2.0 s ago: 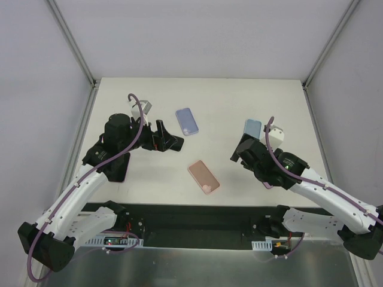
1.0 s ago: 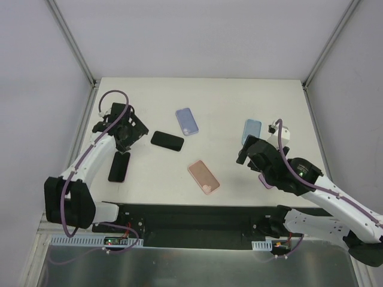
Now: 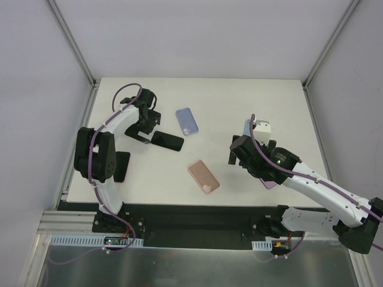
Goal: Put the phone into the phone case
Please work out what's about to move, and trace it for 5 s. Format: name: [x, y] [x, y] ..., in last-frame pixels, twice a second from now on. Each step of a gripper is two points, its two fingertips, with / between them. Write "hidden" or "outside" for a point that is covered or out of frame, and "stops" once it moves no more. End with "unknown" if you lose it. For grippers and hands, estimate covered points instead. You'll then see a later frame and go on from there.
black phone: [167, 141] [167, 141] [167, 141] [167, 142] [166, 145] [163, 150] [162, 152] [162, 152] [162, 153] stops
robot's left gripper: [149, 142]/[158, 125] [155, 144]/[162, 127] [157, 147]/[163, 131] [157, 149]/[161, 136] [155, 150]/[161, 139] [151, 152]/[160, 142] [152, 150]/[164, 142] [154, 147]/[167, 141] [153, 148]/[167, 143] [156, 148]/[169, 143] [156, 148]/[169, 143]
robot's right gripper: [235, 154]/[258, 157] [239, 154]/[262, 158] [240, 155]/[264, 159] [239, 155]/[262, 159] [232, 171]/[246, 176] [217, 186]/[229, 193] [215, 187]/[222, 190] [216, 168]/[217, 168] [214, 157]/[226, 157] [220, 168]/[229, 171] [225, 175]/[225, 175]

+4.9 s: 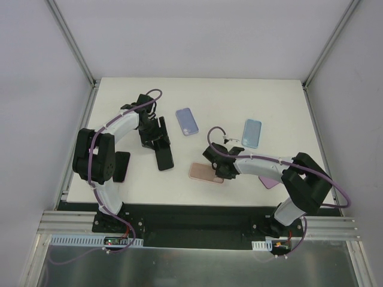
black phone: [163, 154] [164, 158] [164, 162] [167, 164] [169, 164] [171, 165] [178, 167] [194, 171] [206, 173] [206, 172] [201, 172]
pink phone case: [206, 173] [202, 174] [198, 170] [198, 173] stops
robot's left gripper: [156, 148]/[169, 143] [156, 151]/[169, 147] [159, 156]/[171, 152] [160, 159]/[172, 155] [163, 155]/[175, 150] [166, 157]/[176, 152] [166, 155]/[180, 149] [173, 148]/[176, 147] [180, 168]/[180, 168] [187, 181]/[187, 180] [189, 183]/[189, 183]
robot's right gripper: [223, 175]/[225, 175] [215, 156]/[215, 156] [203, 156]/[203, 155] [199, 150]/[202, 140] [183, 159]/[191, 155] [175, 164]/[177, 164] [180, 165]/[180, 165] [198, 173]/[198, 173] [210, 174]/[210, 174] [209, 174]/[209, 174] [204, 174]/[204, 174]

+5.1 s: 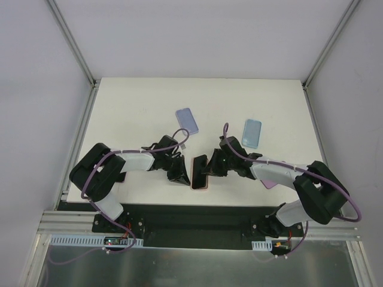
black phone: [200, 172] [199, 172] [197, 172] [197, 172] [195, 172] [197, 176] [202, 178] [206, 178] stops
pink phone case: [199, 173] [199, 173] [198, 172] [198, 172] [195, 173] [198, 176] [202, 178] [206, 178] stops
robot's left gripper: [190, 183]/[191, 183] [191, 183]/[191, 183] [187, 169]/[188, 169] [188, 169]/[188, 169] [185, 168]/[192, 166] [184, 168]/[191, 166] [183, 172]/[190, 170] [188, 172]/[196, 170] [193, 171]/[201, 169] [195, 174]/[203, 172] [199, 174]/[202, 173]
robot's right gripper: [203, 173]/[203, 173] [203, 172]/[203, 172] [201, 172]/[201, 172] [201, 172]/[201, 172] [199, 173]/[200, 173] [195, 176]/[200, 177] [200, 178]/[209, 179] [206, 178]/[215, 179] [210, 177]/[219, 178] [212, 179]/[223, 179] [204, 179]/[215, 179]

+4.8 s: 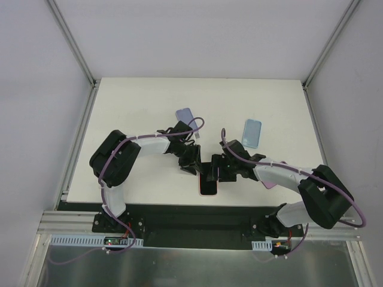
black phone: [208, 178] [206, 178] [205, 178] [204, 178] [205, 178] [207, 174] [208, 167] [207, 165] stops
pink phone case: [208, 179] [206, 179] [205, 178] [205, 178] [205, 178] [207, 174] [208, 168] [207, 165] stops
robot's left gripper: [197, 174]/[203, 172] [199, 174]/[200, 174] [198, 174]/[199, 174] [198, 175]/[199, 175] [196, 178]/[200, 177] [189, 170]/[197, 168] [193, 165]/[197, 164] [203, 163]/[204, 164] [205, 163]/[205, 163] stops
robot's right gripper: [208, 179]/[219, 180] [204, 176]/[214, 179] [204, 174]/[211, 178] [202, 172]/[207, 175] [207, 175]/[208, 175] [208, 174]/[209, 174] [211, 162]/[212, 162] [209, 162]/[210, 162] [209, 163]/[211, 163] [212, 178]/[214, 176] [212, 181]/[213, 180]

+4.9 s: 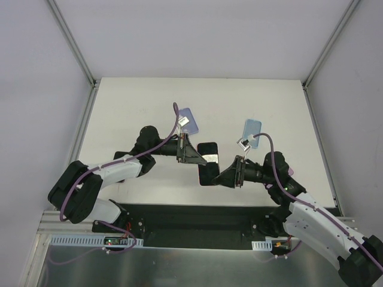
black phone: [208, 164] [208, 166] [205, 175] [205, 183] [207, 184] [209, 179] [211, 174] [212, 173] [213, 171] [215, 169] [215, 166]
pink phone case: [208, 164] [208, 166] [205, 175] [205, 183] [207, 184] [209, 179] [211, 174] [212, 173] [213, 171] [215, 169] [215, 166]
robot's left gripper: [207, 161]/[207, 161] [206, 162]/[207, 162] [204, 172]/[204, 172] [204, 178]/[204, 179] [206, 179]/[206, 179] [210, 176]/[210, 176] [211, 169]/[212, 169] [210, 169]/[211, 169] [211, 168]/[212, 168] [210, 165]/[213, 165] [178, 147]/[188, 147]
robot's right gripper: [212, 181]/[213, 179] [213, 181]/[215, 180] [215, 174]/[221, 172] [213, 167]/[218, 165] [217, 166]/[218, 166] [216, 178]/[222, 175] [216, 180]/[218, 178] [217, 179]/[217, 179] [217, 181]/[218, 179] [218, 179]/[218, 179] [219, 176]/[220, 176]

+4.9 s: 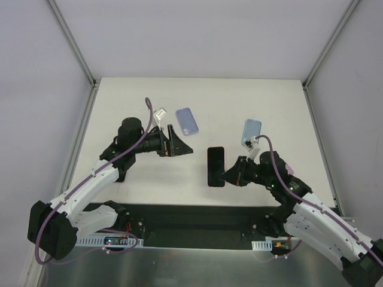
black phone: [216, 167] [210, 159] stops
pink phone case: [216, 167] [211, 159] [206, 157] stops
black phone with purple edge: [119, 167] [119, 167] [119, 167] [119, 167] [119, 167] [119, 167] [119, 167] [121, 168] [124, 172] [126, 178] [126, 178]
robot's left gripper: [183, 150]/[193, 149] [154, 152]/[166, 146] [150, 160]/[163, 155] [138, 164]/[155, 156] [116, 166]/[134, 153] [99, 163]/[112, 146] [103, 168]/[110, 155] [110, 162]/[112, 158] [133, 158]/[137, 155] [128, 164]/[141, 149] [110, 175]/[121, 156]
robot's right gripper: [220, 177]/[220, 176] [213, 161]/[213, 161] [209, 162]/[210, 163] [210, 162]/[213, 164] [212, 159]/[222, 162] [219, 158]/[231, 160] [222, 160]/[234, 161] [223, 161]/[236, 162] [226, 159]/[239, 160] [227, 163]/[240, 164] [227, 163]/[240, 164]

